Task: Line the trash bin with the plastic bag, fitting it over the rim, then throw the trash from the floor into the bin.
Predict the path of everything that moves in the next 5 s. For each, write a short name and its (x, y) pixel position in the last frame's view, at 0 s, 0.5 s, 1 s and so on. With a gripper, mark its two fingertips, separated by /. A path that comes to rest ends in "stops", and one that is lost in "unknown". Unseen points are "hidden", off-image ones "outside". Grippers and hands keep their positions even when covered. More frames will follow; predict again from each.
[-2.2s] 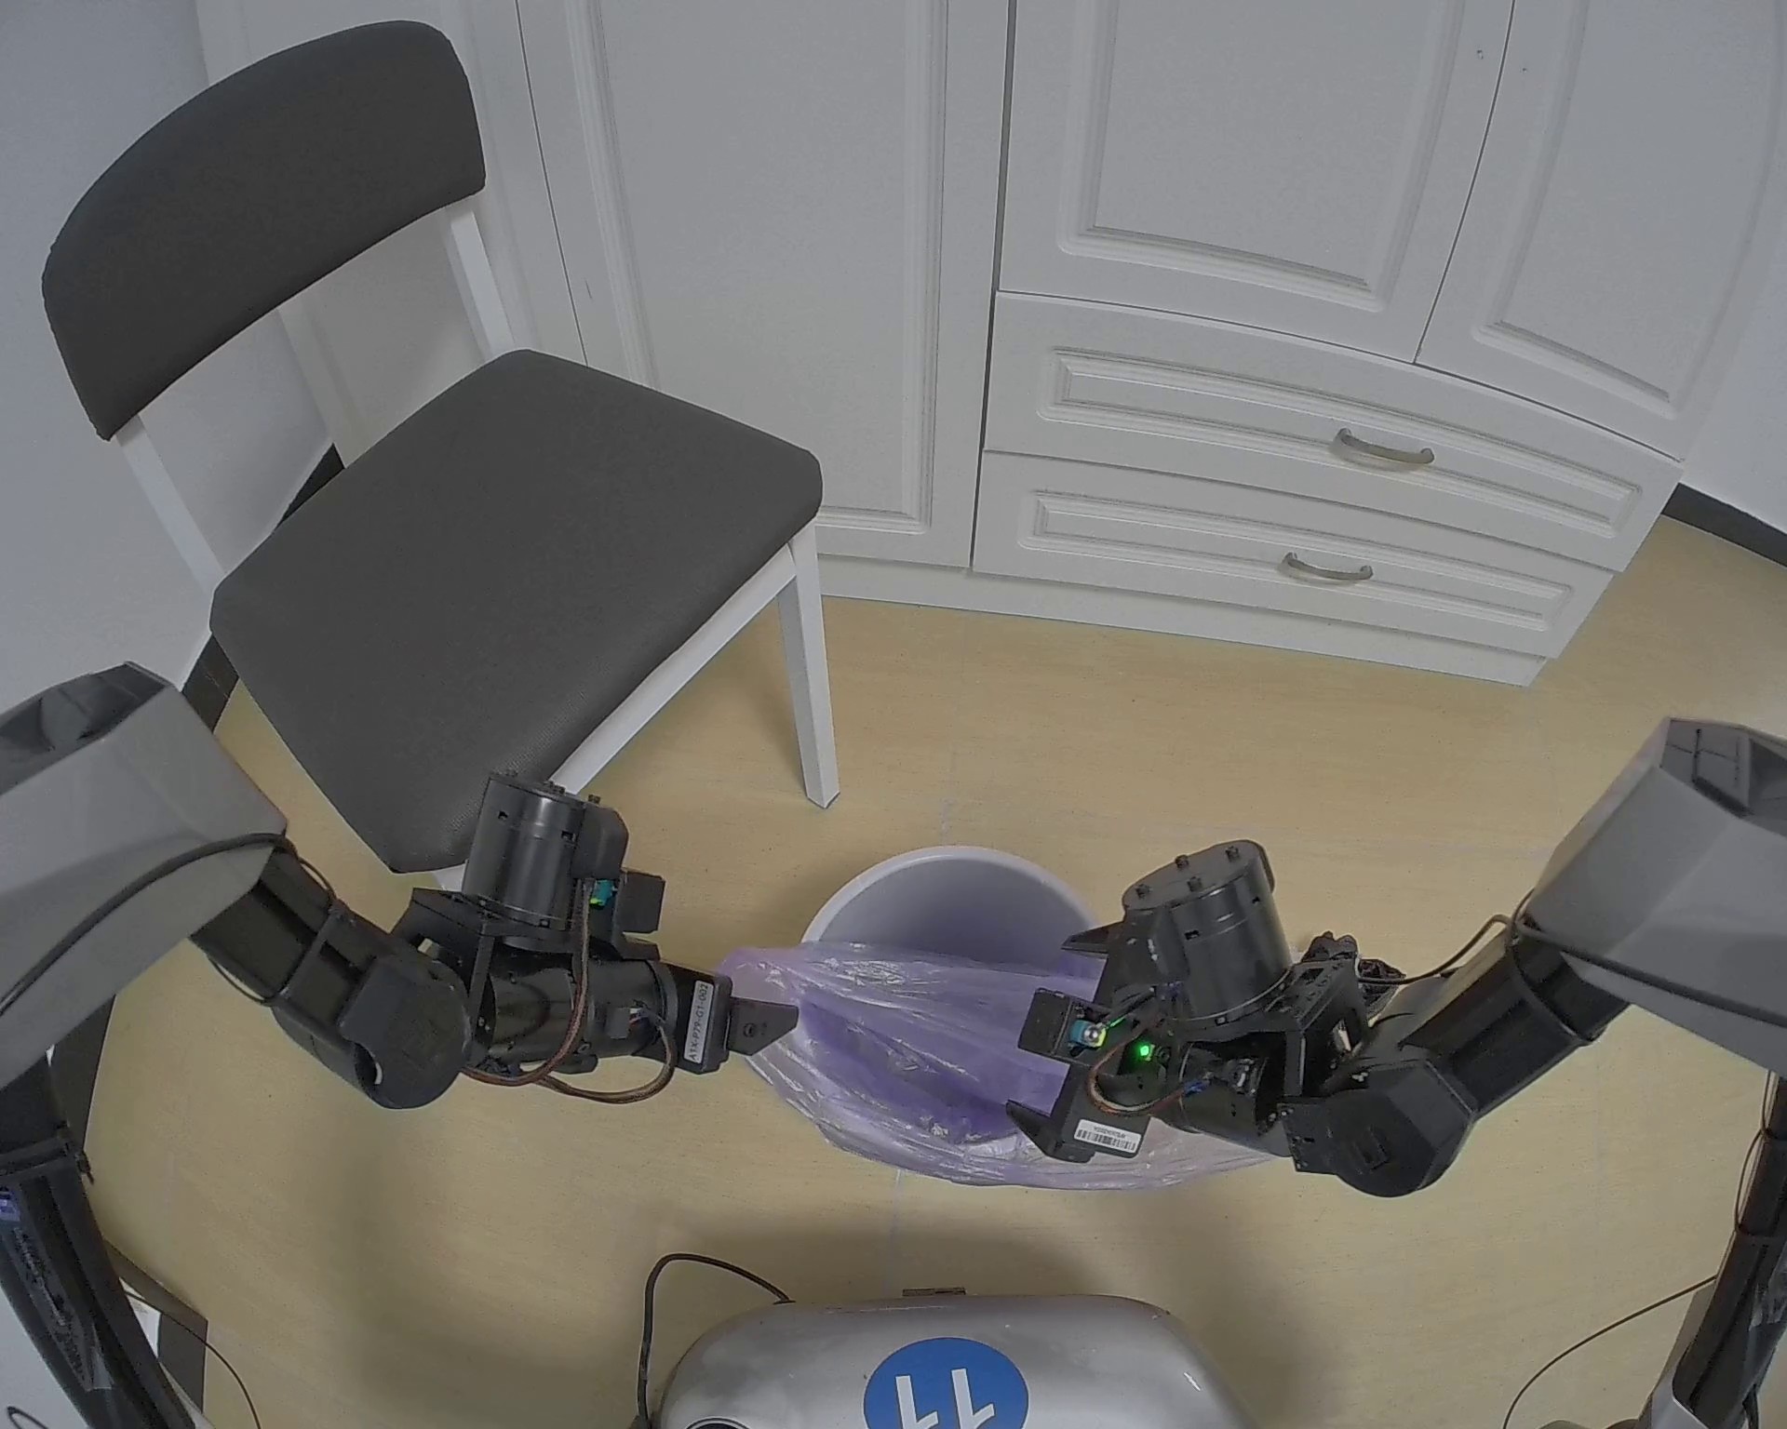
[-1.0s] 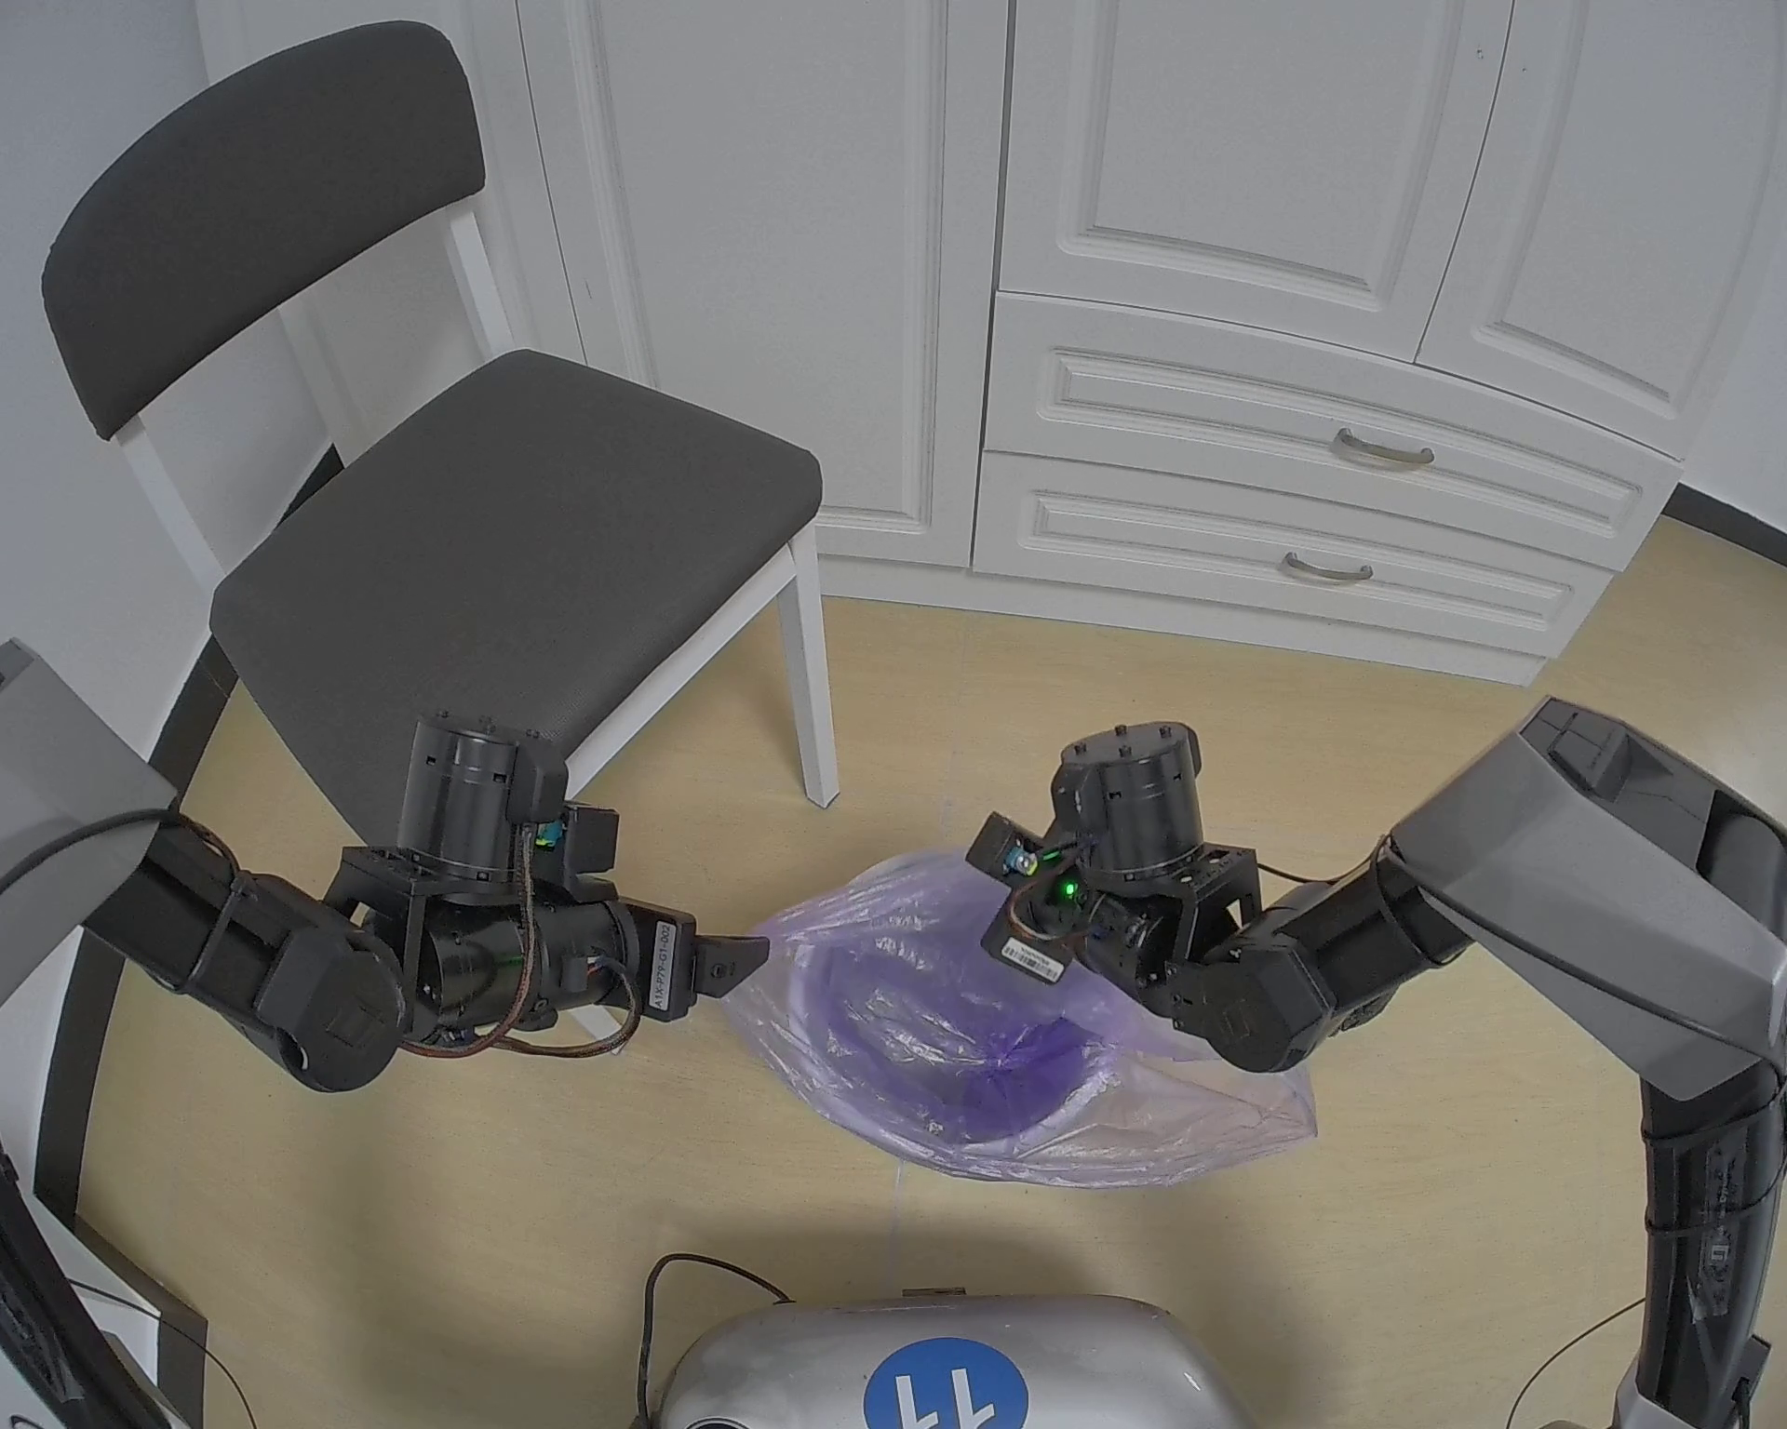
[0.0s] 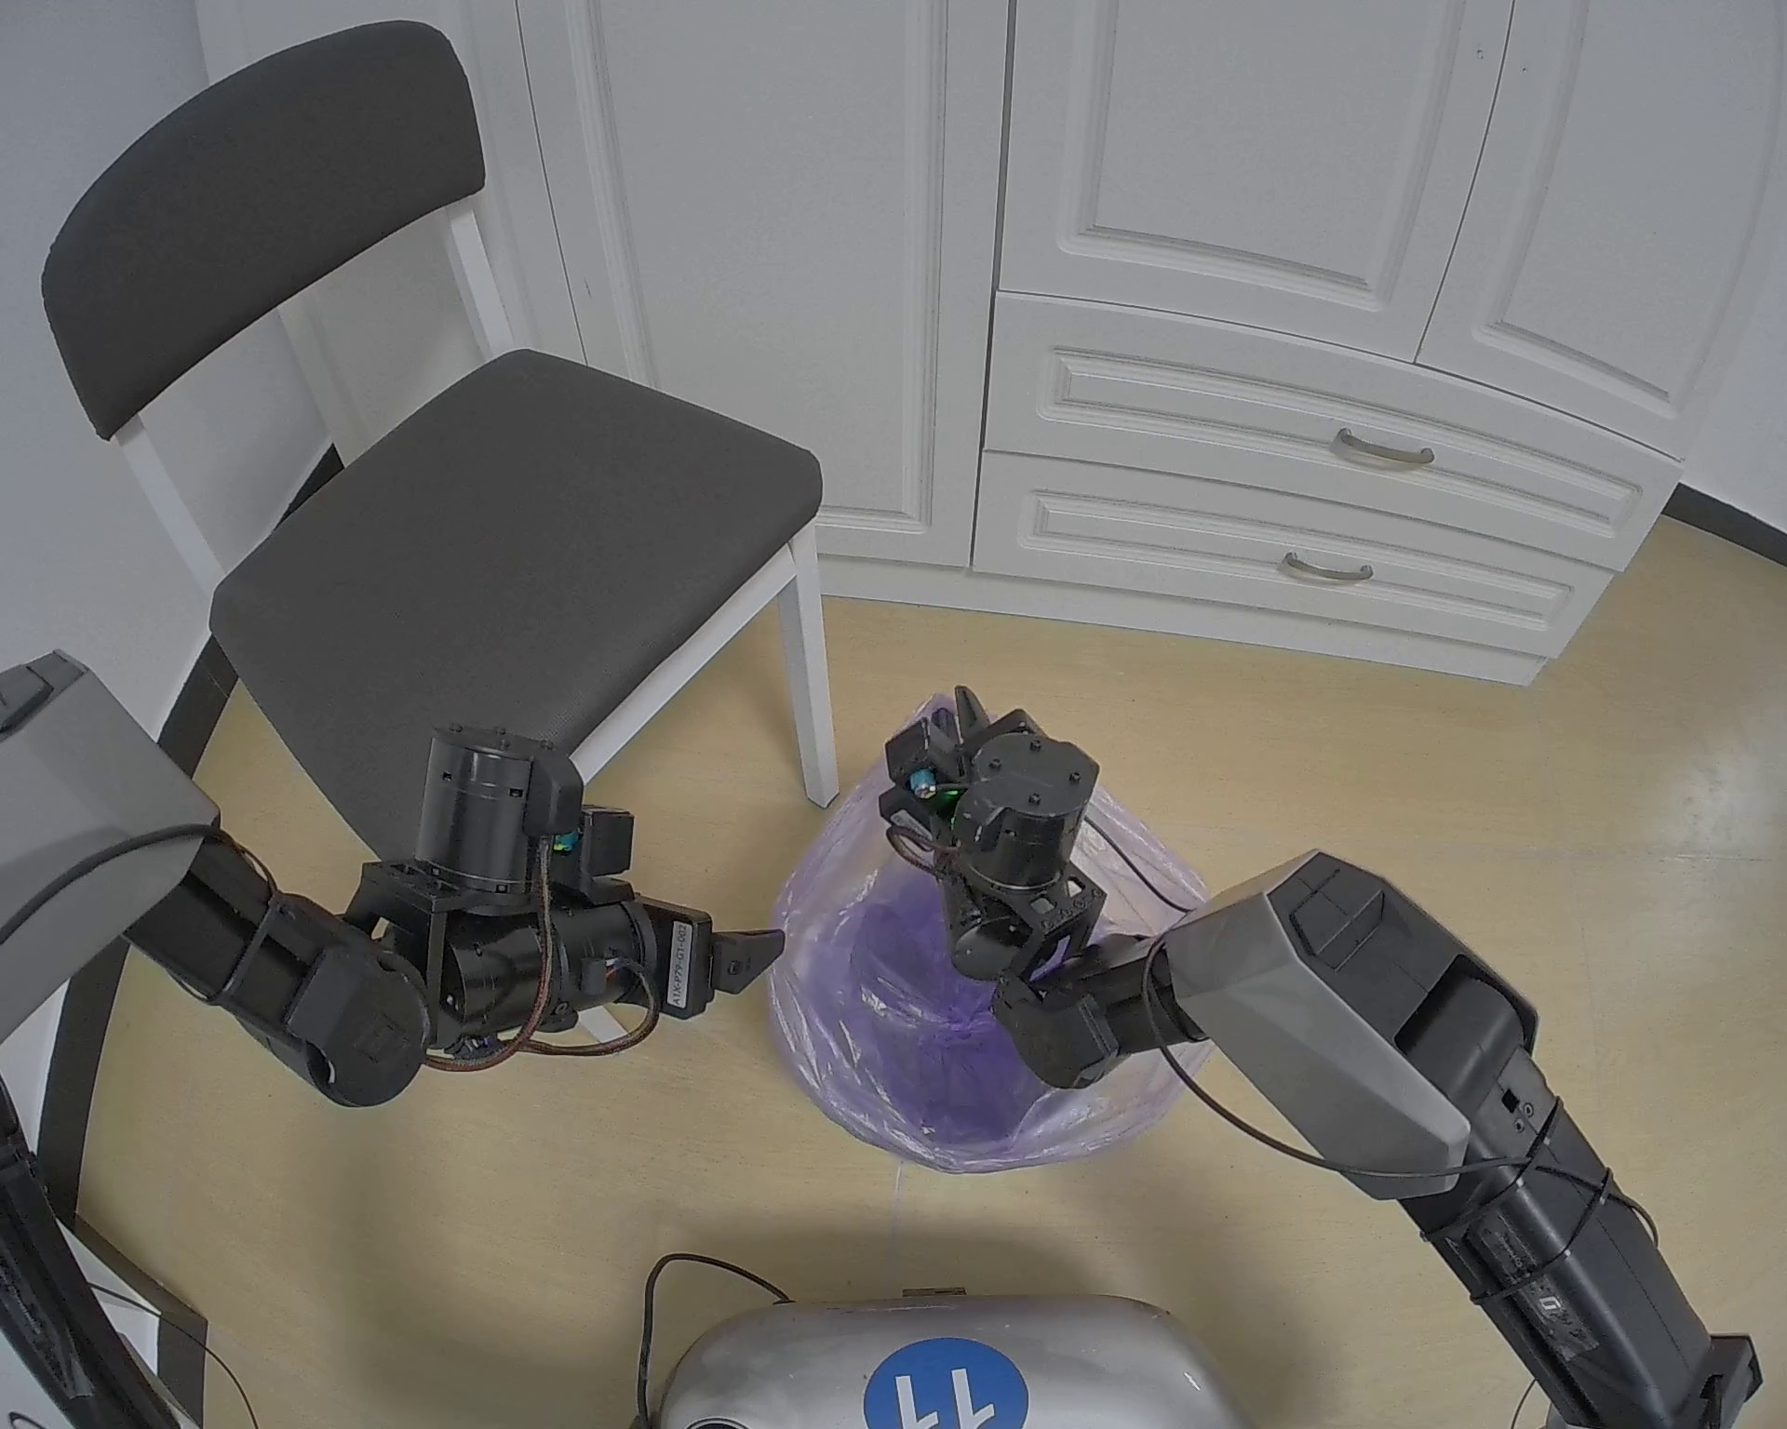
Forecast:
purple plastic bag: (983, 960) (985, 972) (988, 983) (988, 985) (989, 982) (991, 981) (989, 977) (988, 974) (985, 974) (977, 981) (971, 1003)
robot's left gripper: (636, 901)/(773, 935) (638, 902)/(775, 937) (650, 909)/(788, 946) (642, 909)/(784, 938) (641, 933)/(786, 930) (644, 949)/(789, 947) (644, 939)/(789, 935) (659, 945)/(802, 942) (688, 964)/(820, 964) (628, 944)/(755, 940) (632, 974)/(754, 970)
robot's right gripper: (946, 707)/(963, 695) (943, 840)/(1048, 739) (995, 930)/(1132, 856) (1124, 886)/(1260, 851) (1171, 927)/(1285, 888) (1166, 909)/(1276, 882) (1173, 817)/(1284, 811) (1144, 865)/(1256, 855) (1120, 880)/(1236, 864) (1129, 886)/(1243, 869) (1140, 896)/(1249, 882)

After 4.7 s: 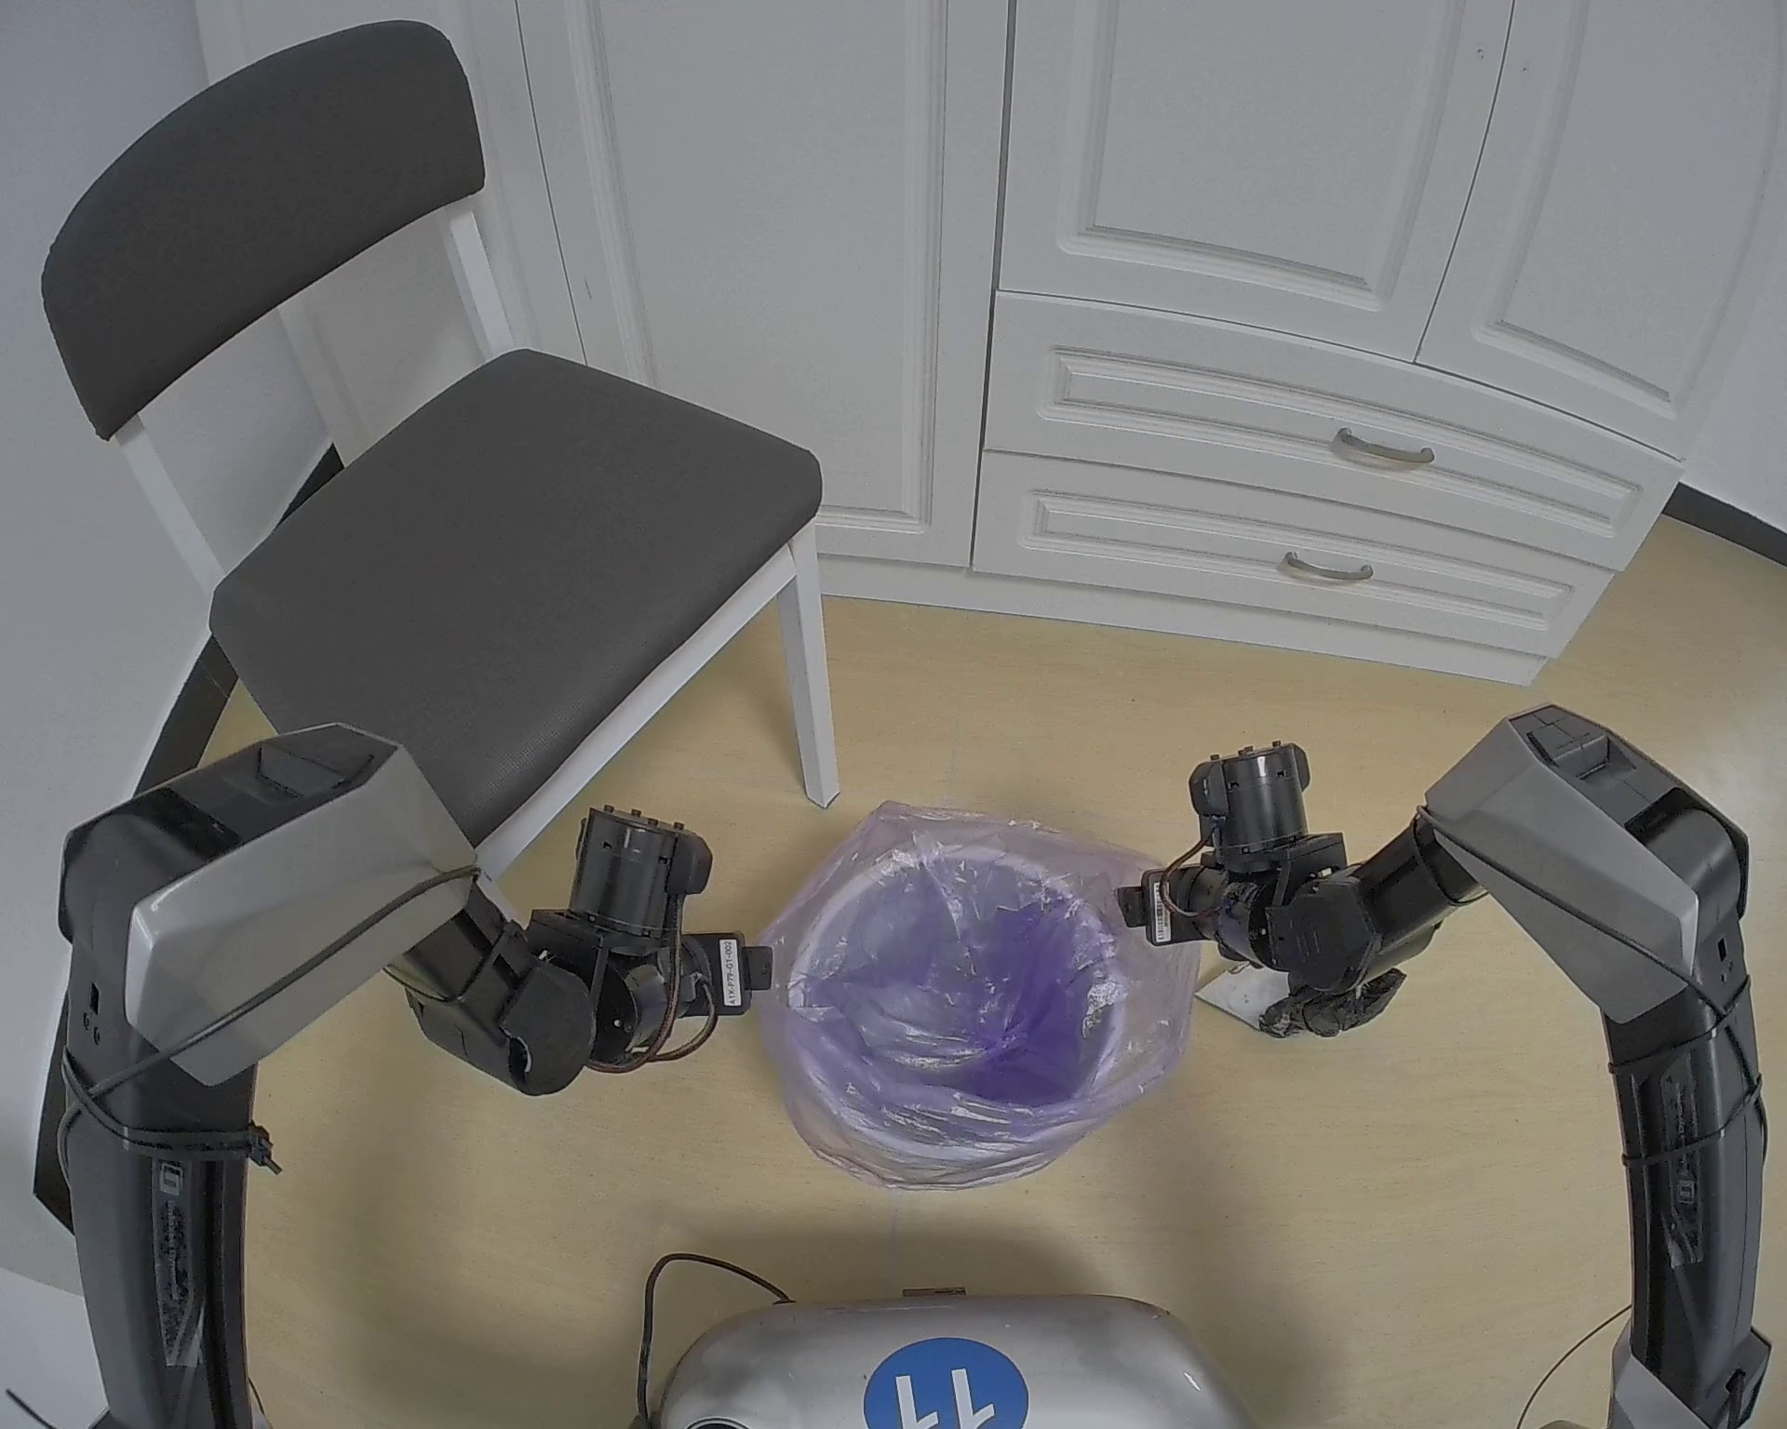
purple plastic bag: (974, 988) (969, 1013) (966, 1019) (973, 1040) (980, 1061) (976, 1048) (980, 1032) (981, 1035) (983, 1035) (976, 1035) (963, 1035)
robot's left gripper: (634, 955)/(760, 951) (626, 1000)/(747, 999) (608, 977)/(733, 976) (642, 1027)/(769, 1042) (652, 1080)/(776, 1111) (621, 1050)/(743, 1069) (638, 1008)/(759, 1002) (600, 1068)/(732, 1073) (516, 1075)/(653, 1092) (495, 1053)/(632, 1070) (477, 1026)/(614, 1039)
robot's right gripper: (1130, 893)/(1242, 877) (1145, 917)/(1253, 901) (1152, 908)/(1265, 888) (1184, 994)/(1292, 942) (1194, 1100)/(1289, 1026) (1192, 1104)/(1287, 1030) (1204, 1037)/(1306, 980) (1206, 1031)/(1307, 967) (1201, 1022)/(1299, 955) (1156, 1035)/(1249, 981) (1115, 1010)/(1216, 981)

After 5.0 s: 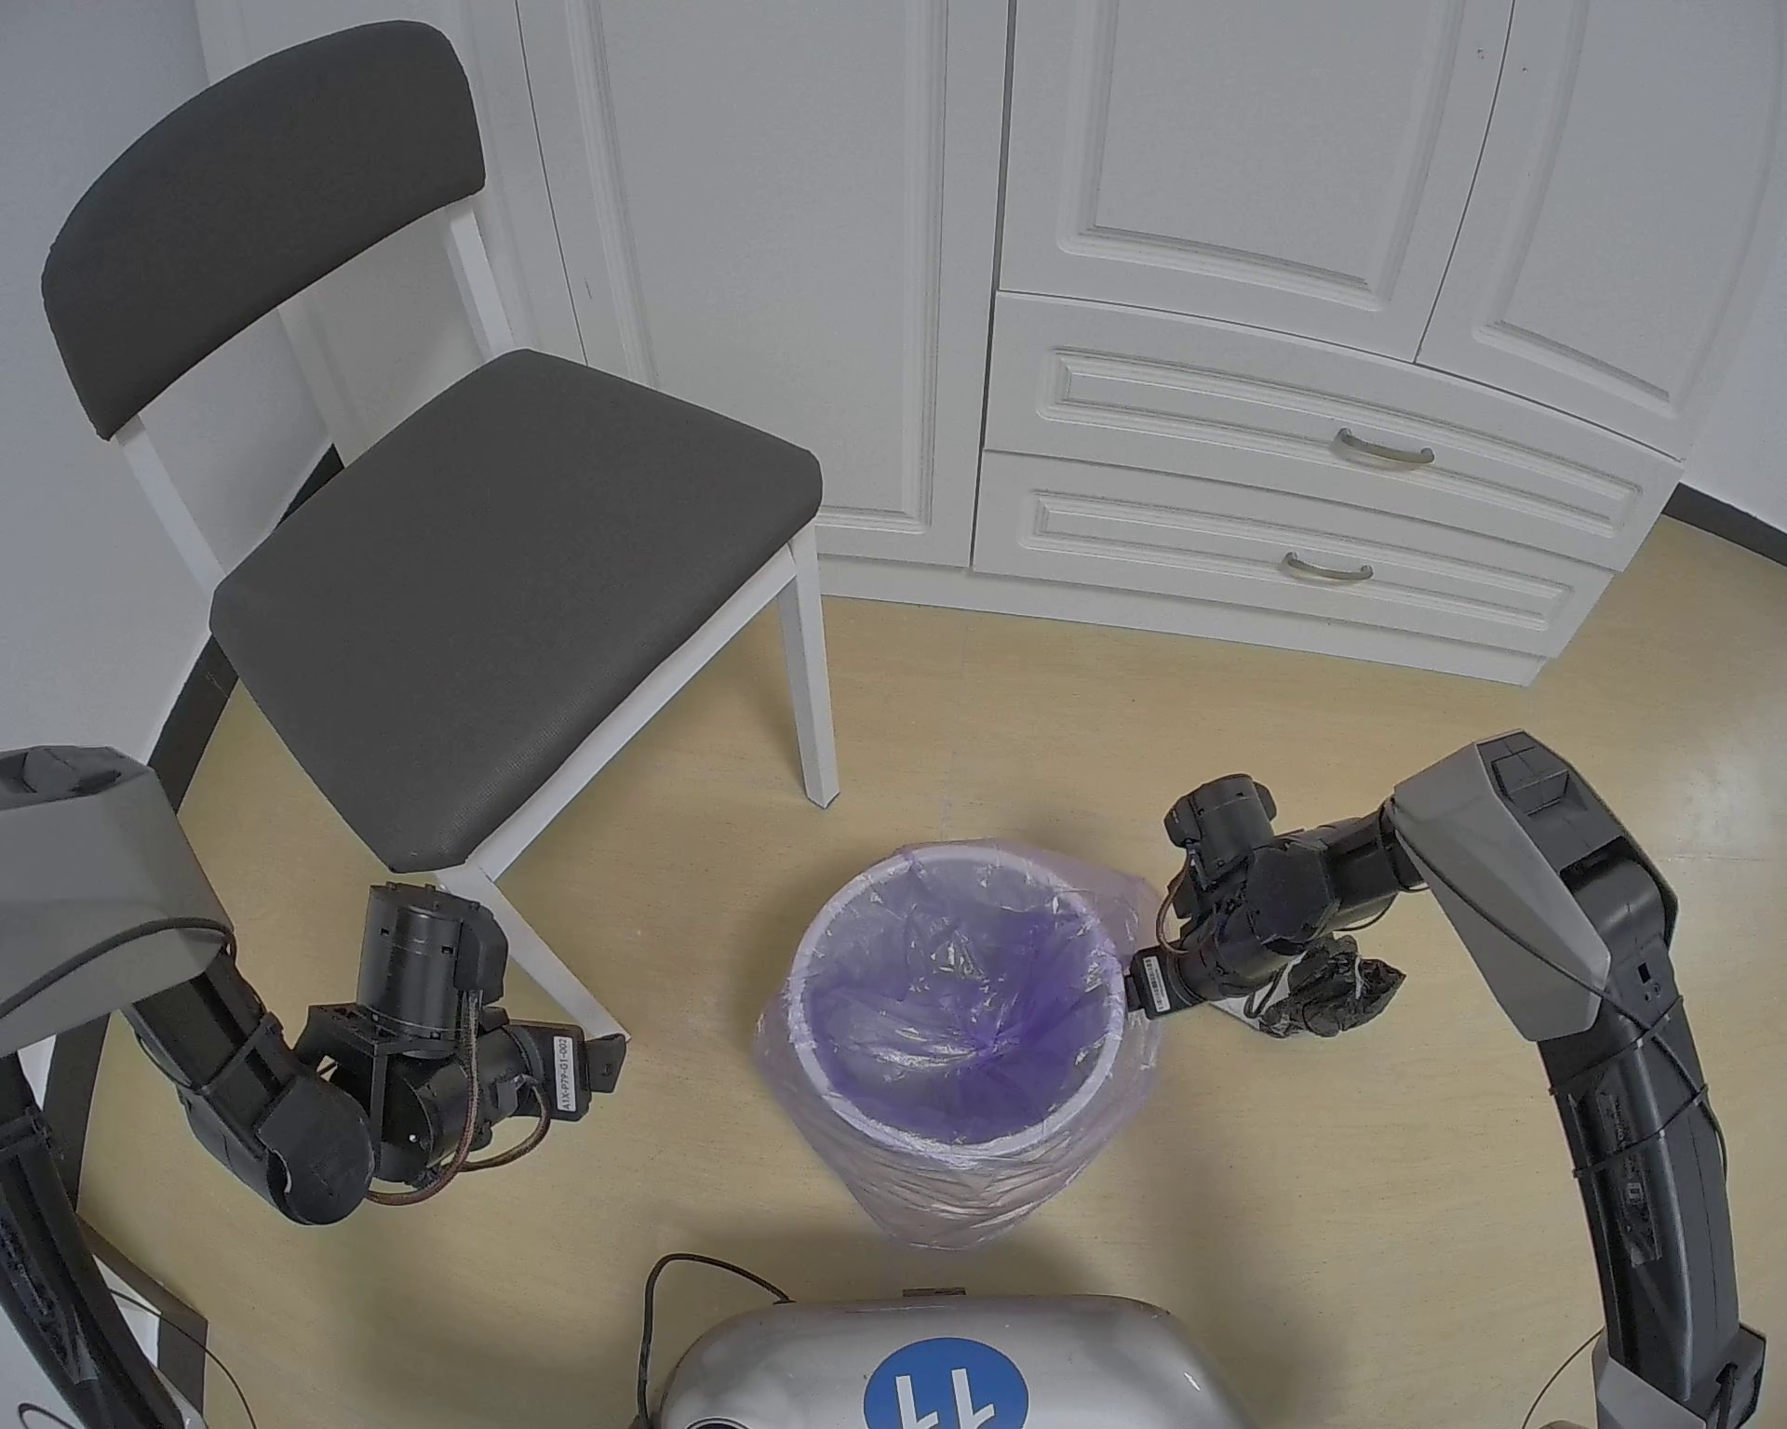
robot's left gripper: (477, 1026)/(614, 1039) (472, 1019)/(608, 1032) (467, 1018)/(603, 1031) (452, 1011)/(587, 1026) (445, 1008)/(580, 1023) (441, 996)/(576, 1011) (440, 996)/(576, 1010) (522, 955)/(662, 972) (645, 992)/(769, 1011) (683, 984)/(795, 1010) (660, 939)/(762, 968)
robot's right gripper: (1115, 1010)/(1216, 981) (1129, 1009)/(1228, 987) (1150, 981)/(1253, 959) (1132, 879)/(1238, 884) (1091, 871)/(1194, 890) (1088, 907)/(1187, 927) (1084, 945)/(1181, 965) (1111, 897)/(1211, 923) (1146, 825)/(1257, 851) (1159, 783)/(1270, 811) (1169, 784)/(1279, 811)

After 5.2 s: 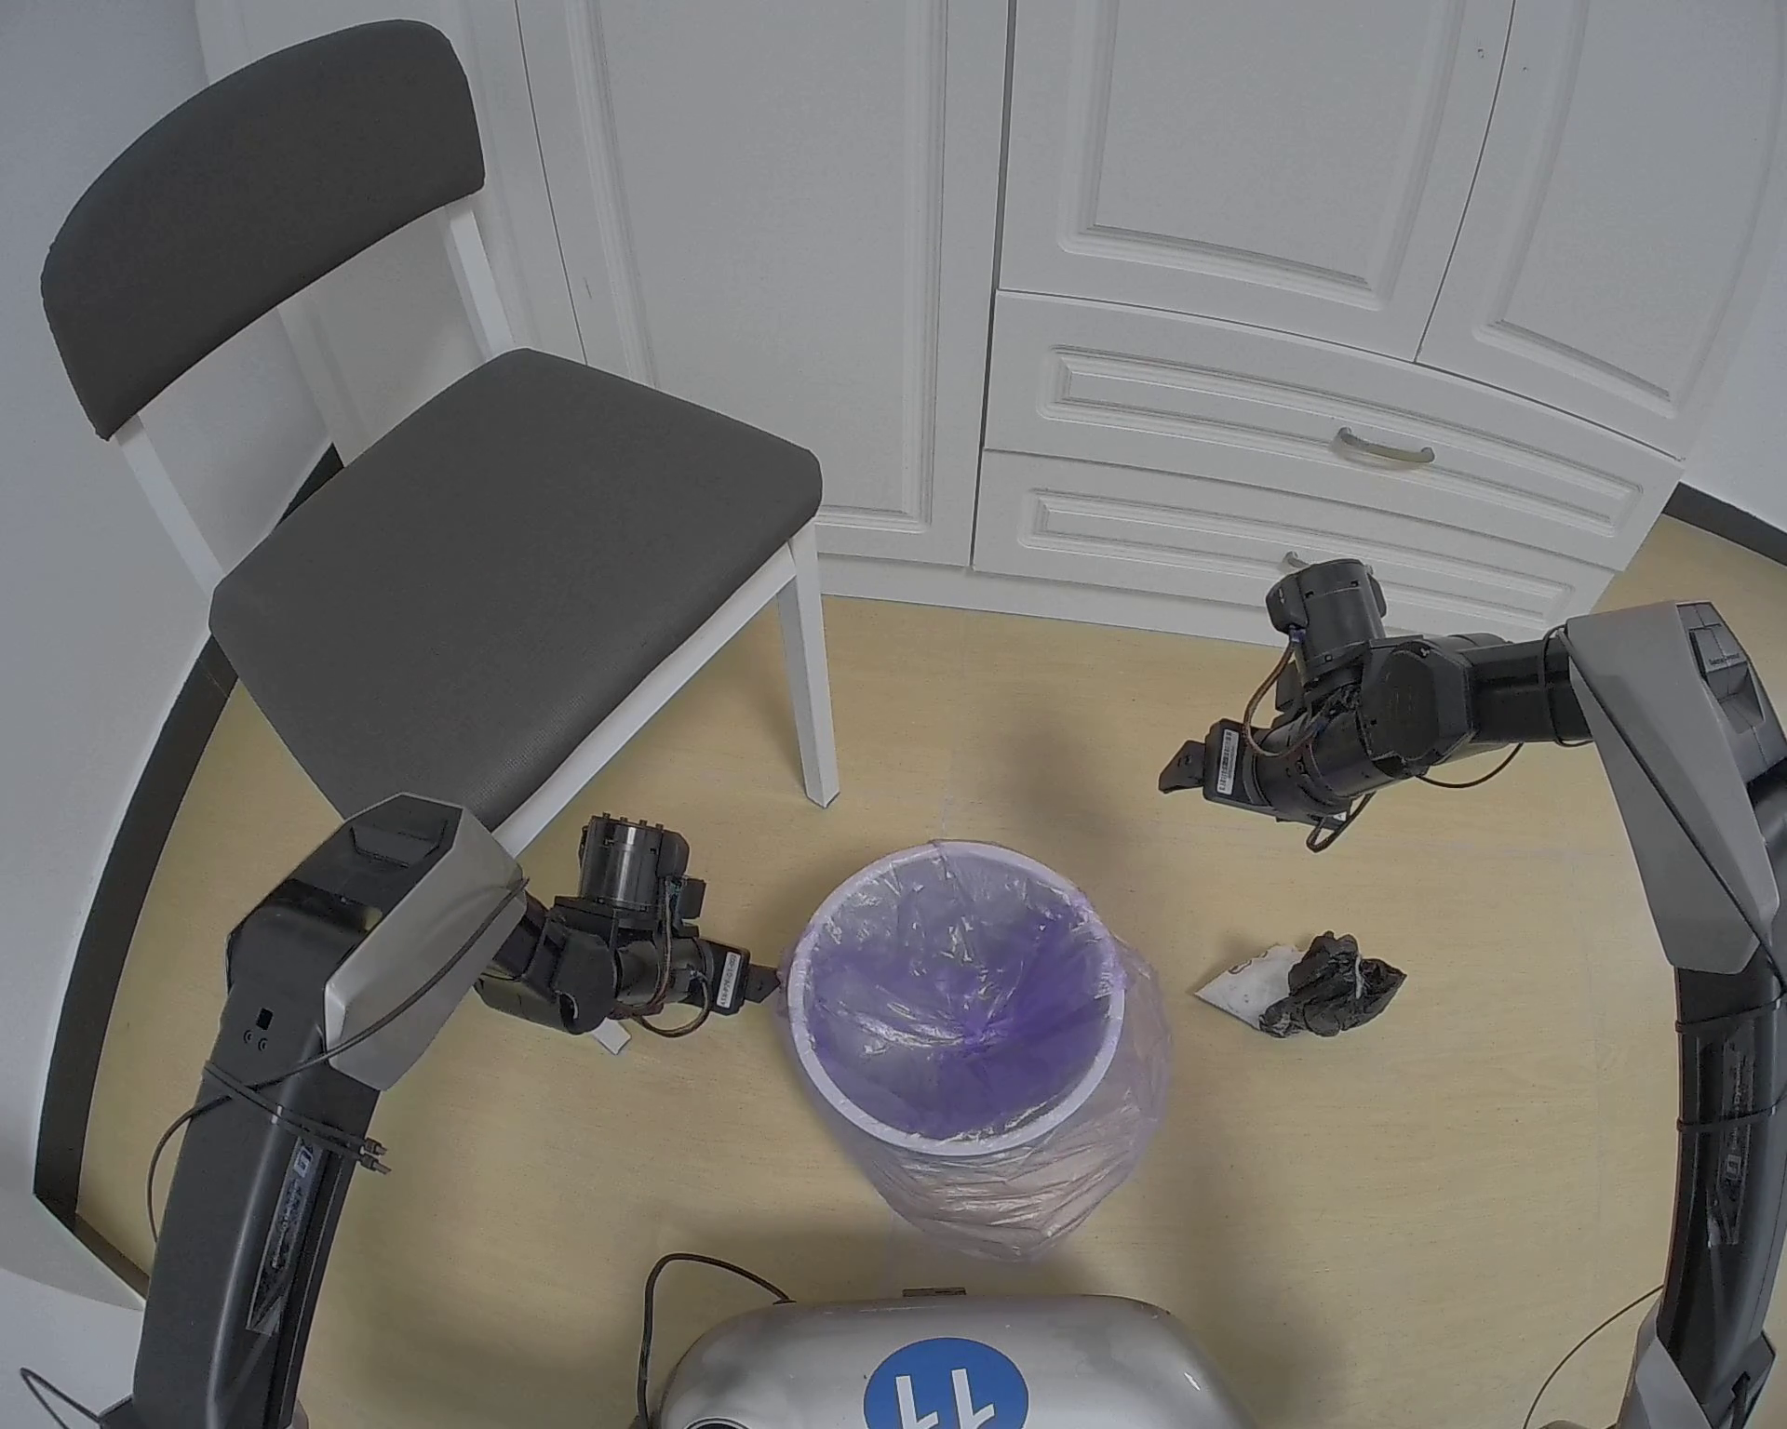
robot's left gripper: (673, 943)/(772, 971) (687, 925)/(786, 952) (666, 971)/(770, 993) (631, 960)/(738, 979) (619, 953)/(726, 971) (616, 953)/(722, 970) (615, 942)/(722, 959) stops
robot's right gripper: (1169, 788)/(1278, 814) (1166, 818)/(1277, 835) (1105, 858)/(1225, 847) (1023, 909)/(1126, 813) (984, 934)/(1066, 832) (996, 943)/(1075, 846) (986, 875)/(1074, 790) (986, 931)/(1069, 836) (1048, 993)/(1124, 887) (1090, 1007)/(1162, 903) (1077, 1001)/(1159, 901)

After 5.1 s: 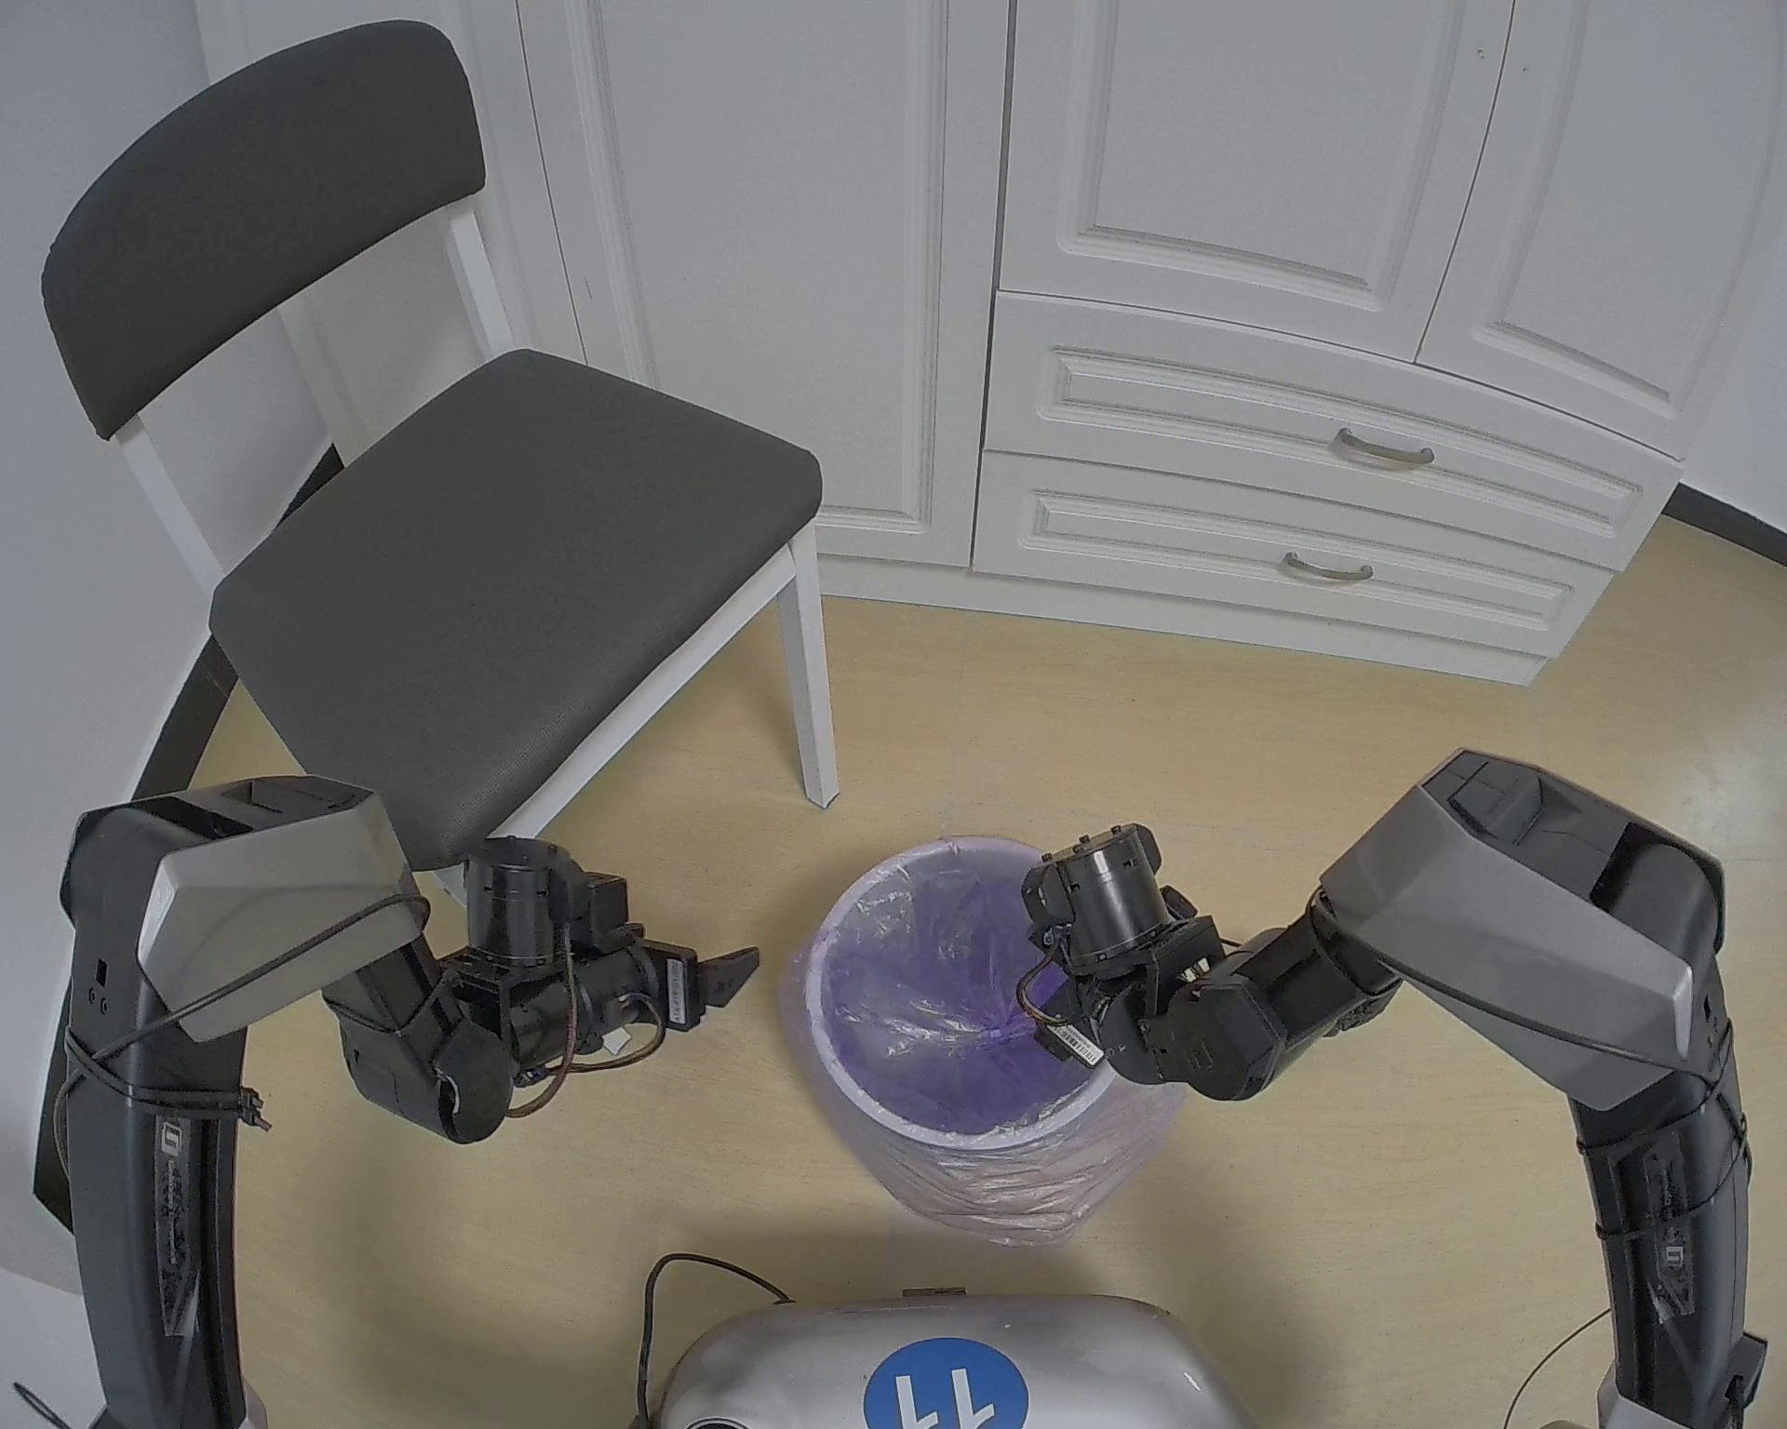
robot's left gripper: (641, 931)/(751, 952) (745, 918)/(860, 957) (792, 876)/(897, 936) (810, 886)/(907, 956) (768, 849)/(871, 914) (803, 856)/(909, 919) (790, 835)/(899, 893) (787, 832)/(896, 888) (798, 871)/(913, 930) (761, 873)/(893, 922) (675, 892)/(817, 946)
robot's right gripper: (1061, 1005)/(1149, 906) (1085, 1027)/(1199, 937) (1134, 996)/(1257, 913) (1151, 981)/(1275, 899) (1155, 978)/(1278, 895) (1157, 979)/(1280, 896) (1158, 978)/(1281, 894) (1163, 976)/(1285, 894) (1149, 984)/(1271, 895) (1171, 959)/(1294, 871) (1218, 996)/(1336, 901)

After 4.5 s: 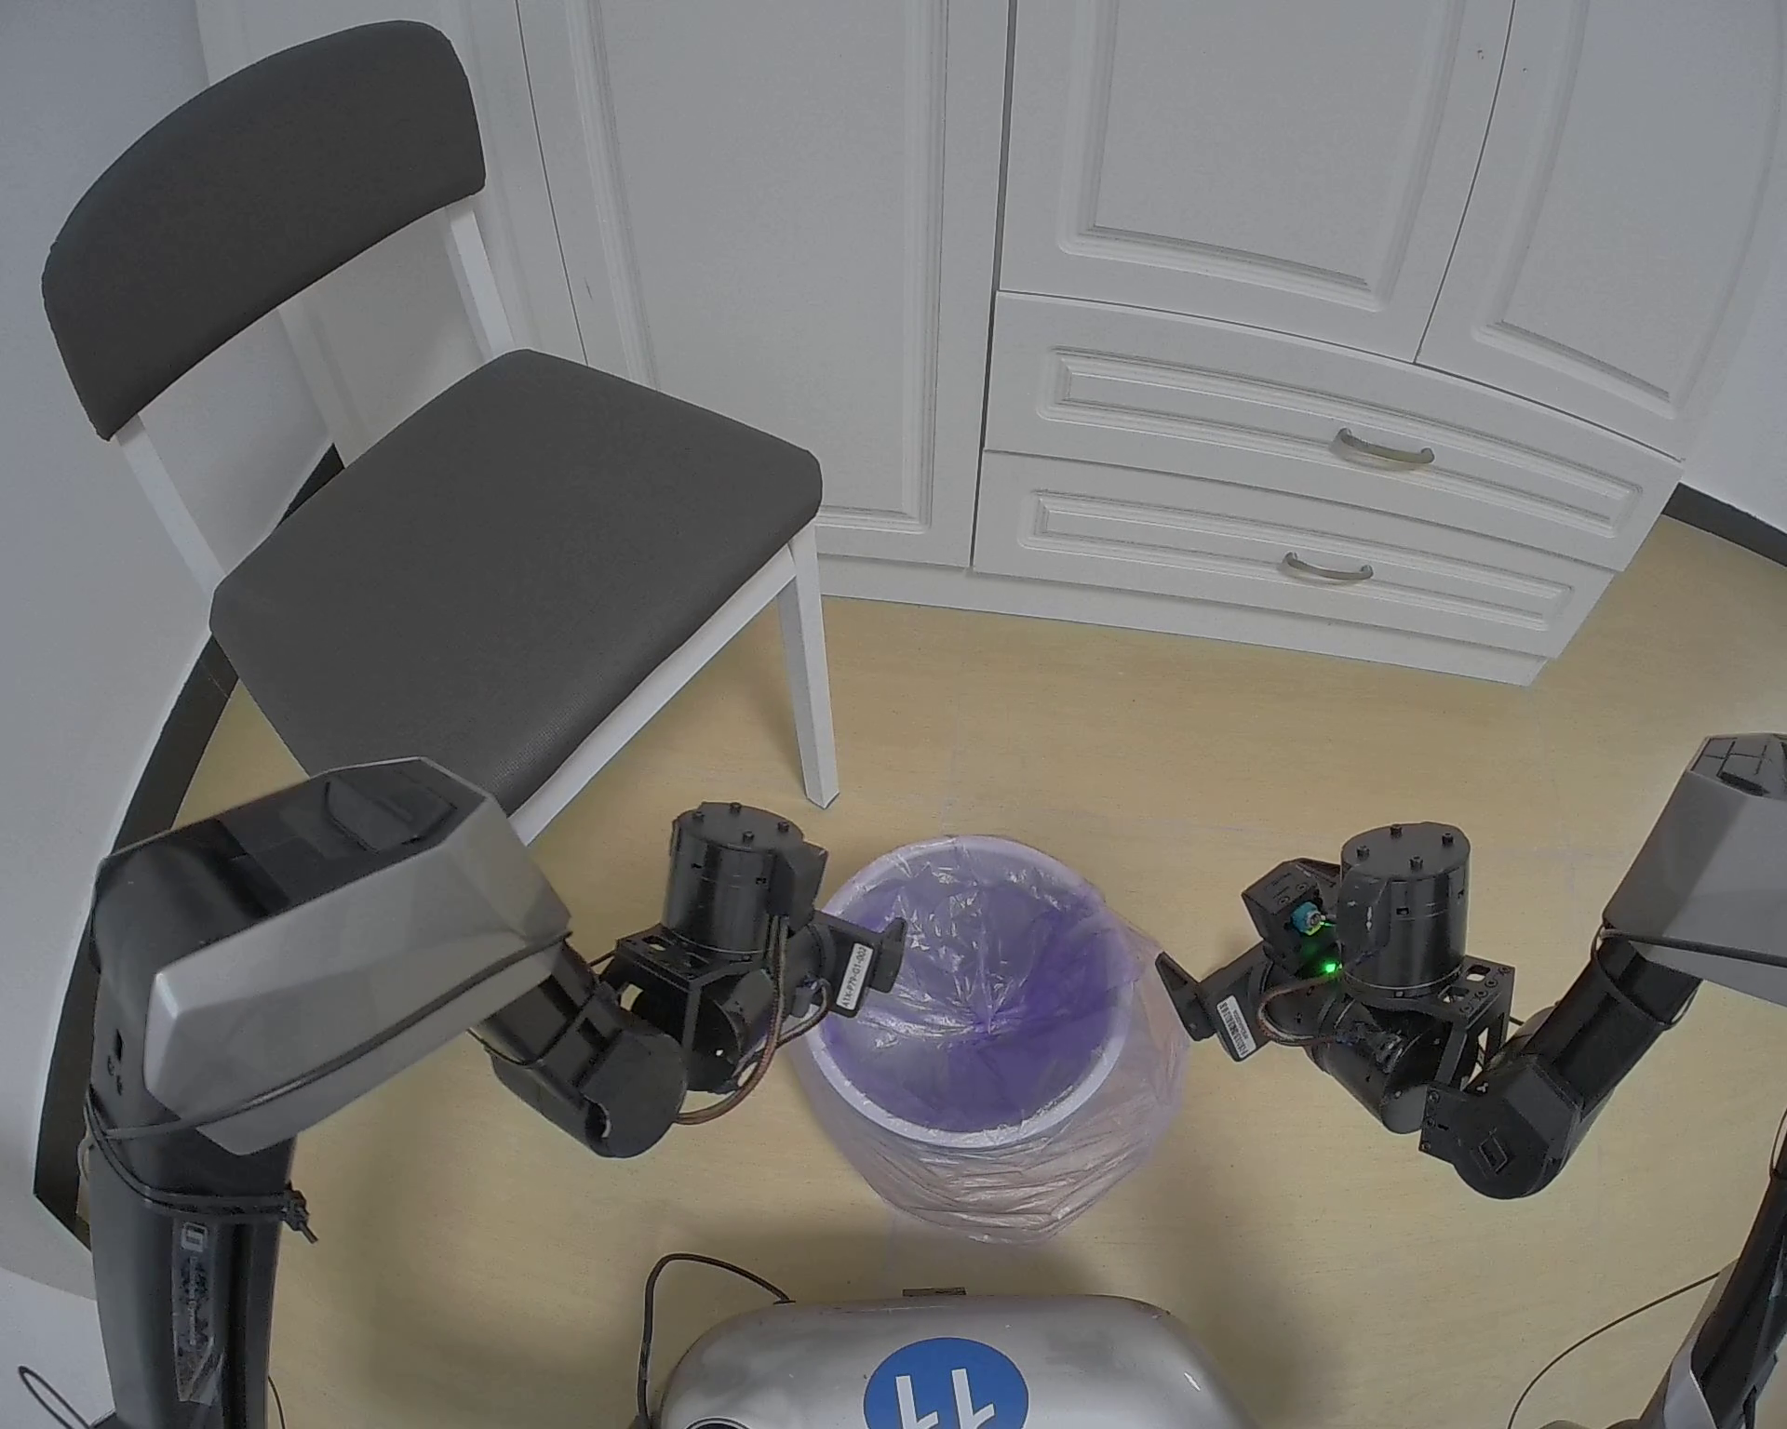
robot's left gripper: (761, 873)/(893, 922) (675, 892)/(817, 946) (612, 883)/(778, 933) (462, 821)/(632, 835) (413, 855)/(573, 852) (406, 841)/(567, 840) (408, 834)/(569, 835) (412, 846)/(575, 854) stops
robot's right gripper: (1171, 959)/(1294, 871) (1218, 996)/(1336, 901) (1287, 938)/(1417, 871) (1420, 787)/(1544, 780) (1424, 854)/(1541, 849) (1353, 941)/(1456, 939) (1304, 914)/(1399, 902) (1303, 958)/(1391, 940) (1289, 980)/(1374, 964) (1287, 993)/(1372, 978) (1292, 1001)/(1366, 989)

